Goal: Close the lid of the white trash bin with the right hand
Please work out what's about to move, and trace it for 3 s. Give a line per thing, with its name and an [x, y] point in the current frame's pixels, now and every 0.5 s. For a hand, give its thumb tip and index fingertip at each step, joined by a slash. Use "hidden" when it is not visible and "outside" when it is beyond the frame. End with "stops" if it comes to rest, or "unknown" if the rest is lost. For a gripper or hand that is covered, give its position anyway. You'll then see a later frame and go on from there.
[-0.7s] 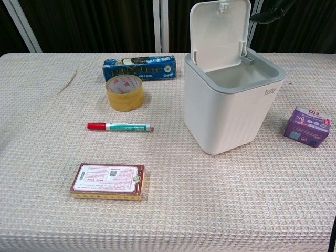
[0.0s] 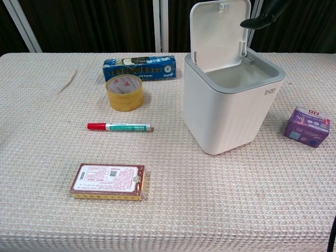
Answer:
white trash bin lid: [219, 35] [220, 35] [228, 40] [238, 53] [234, 66] stops
right robot hand: [242, 25]/[211, 3] [242, 31]/[212, 8] [266, 46]/[228, 21] [308, 81]/[255, 45] [300, 110]/[249, 72] [294, 115]/[246, 79] [304, 90]/[255, 48]

